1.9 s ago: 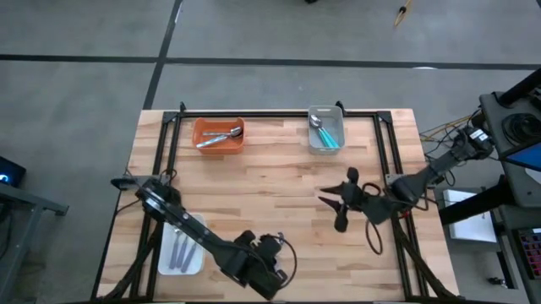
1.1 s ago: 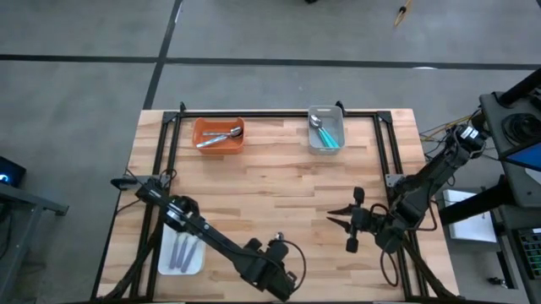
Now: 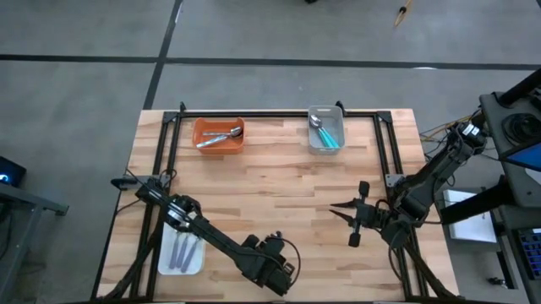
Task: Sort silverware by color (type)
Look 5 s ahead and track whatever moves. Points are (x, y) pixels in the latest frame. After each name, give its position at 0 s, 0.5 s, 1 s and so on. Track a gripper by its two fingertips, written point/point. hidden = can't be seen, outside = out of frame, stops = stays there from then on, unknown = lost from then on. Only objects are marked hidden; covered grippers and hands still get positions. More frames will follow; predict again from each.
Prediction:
robot's left gripper: (272, 249)/(279, 254) (272, 248)/(273, 249) (272, 243)/(272, 243) (274, 244)/(274, 245) (263, 244)/(263, 244) (264, 241)/(264, 241) (272, 245)/(272, 245) (268, 236)/(271, 241) (269, 230)/(273, 237) (269, 234)/(273, 242) (267, 231)/(270, 236)
robot's right gripper: (330, 210)/(330, 206) (330, 210)/(330, 206) (330, 210)/(330, 206) (330, 210)/(330, 206) (328, 206)/(329, 203) (327, 205)/(328, 202) (325, 198)/(326, 194) (323, 192)/(324, 189) stops

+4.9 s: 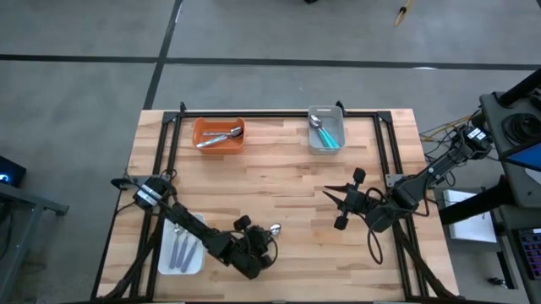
purple-handled spoon: (265, 242) (266, 239) (266, 235) (266, 232) (265, 228) (265, 226) (265, 226) (265, 226) (267, 221) (283, 204) (288, 197)
robot's left gripper: (267, 231)/(271, 237) (267, 232)/(268, 232) (270, 230)/(270, 230) (271, 228)/(271, 228) (268, 224)/(268, 224) (268, 219)/(268, 219) (269, 219)/(269, 219) (269, 220)/(269, 220) (268, 221)/(268, 222) (259, 214)/(262, 220) (271, 209)/(276, 216)
robot's right gripper: (323, 191)/(324, 188) (323, 191)/(324, 188) (322, 192)/(324, 188) (320, 196)/(322, 192) (314, 203)/(315, 200) (290, 227)/(290, 220) (266, 236)/(263, 221) (258, 232)/(257, 230) (264, 226)/(263, 224) (282, 206)/(282, 205) (282, 194)/(283, 192)

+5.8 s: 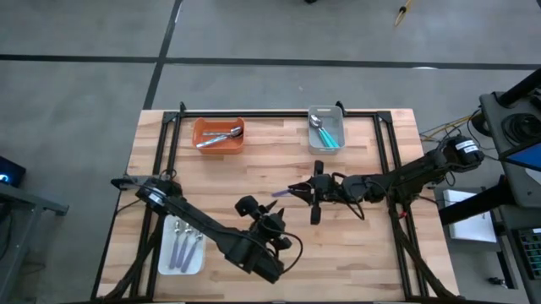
purple-handled spoon: (292, 190) (289, 192) (287, 194) (287, 194) (287, 194) (287, 194) (276, 195) (252, 198) (229, 201) (202, 219) (186, 235)
robot's left gripper: (277, 200)/(282, 206) (277, 193)/(283, 198) (278, 189)/(284, 195) (278, 188)/(284, 194) (283, 189)/(288, 195) (285, 190)/(287, 192) (285, 195)/(286, 197) (252, 209)/(254, 211) (234, 205)/(236, 206) (188, 237)/(190, 238) (185, 241)/(187, 241)

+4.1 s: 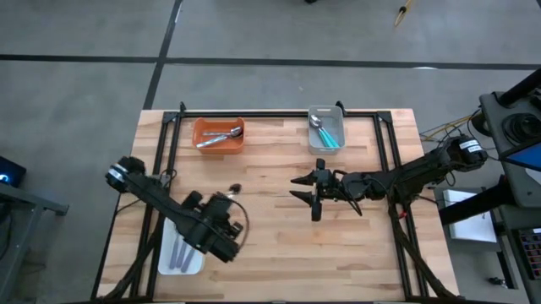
purple-handled spoon: (224, 202) (197, 223) (186, 236) (186, 241) stops
robot's left gripper: (224, 205)/(225, 207) (187, 242)/(189, 242) (187, 243)/(190, 243) (190, 245)/(193, 246) (193, 246)/(198, 248) (257, 249)/(258, 254) (261, 226)/(261, 226) (245, 200)/(245, 200) (224, 184)/(224, 184) (215, 185)/(215, 185) (213, 187)/(213, 187)
robot's right gripper: (289, 191)/(290, 181) (289, 189)/(291, 180) (289, 189)/(291, 180) (289, 189)/(291, 180) (289, 190)/(291, 180) (291, 199)/(291, 190) (304, 191)/(305, 182) (324, 169)/(325, 162) (334, 164)/(336, 157) (347, 162)/(349, 155) (341, 168)/(343, 161)

